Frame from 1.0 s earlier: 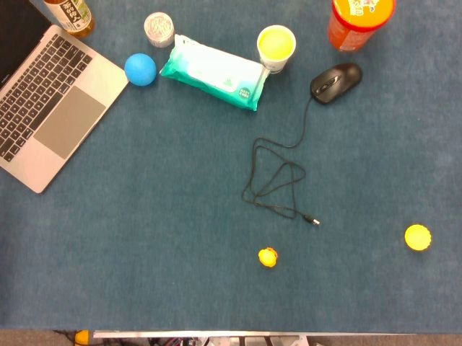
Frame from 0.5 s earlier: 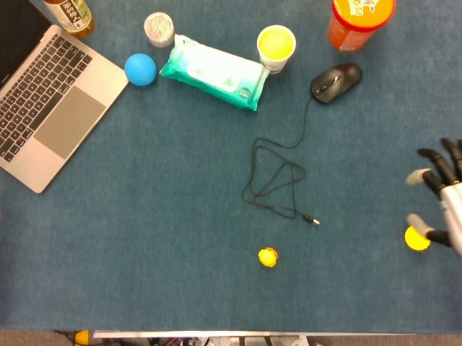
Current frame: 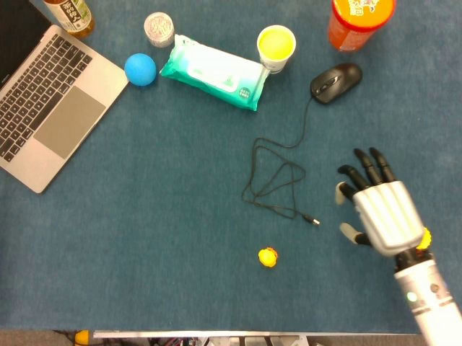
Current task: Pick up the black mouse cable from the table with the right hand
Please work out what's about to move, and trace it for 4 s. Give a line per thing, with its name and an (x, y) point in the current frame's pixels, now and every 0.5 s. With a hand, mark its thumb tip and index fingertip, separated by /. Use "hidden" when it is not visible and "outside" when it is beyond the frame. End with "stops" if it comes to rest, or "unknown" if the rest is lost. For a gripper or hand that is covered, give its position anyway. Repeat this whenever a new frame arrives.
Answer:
black mouse cable: (278, 177) (278, 177) (278, 177) (278, 177) (277, 178) (276, 182) (274, 179) (268, 169) (263, 160)
five-fingered robot hand: (343, 226)/(339, 201) (319, 226)/(315, 213) (319, 228)/(314, 216) (316, 228)/(309, 216) (311, 225)/(305, 215) (308, 222)/(303, 215) (304, 206)/(301, 200) (293, 170)/(291, 164) (282, 143)/(279, 136)

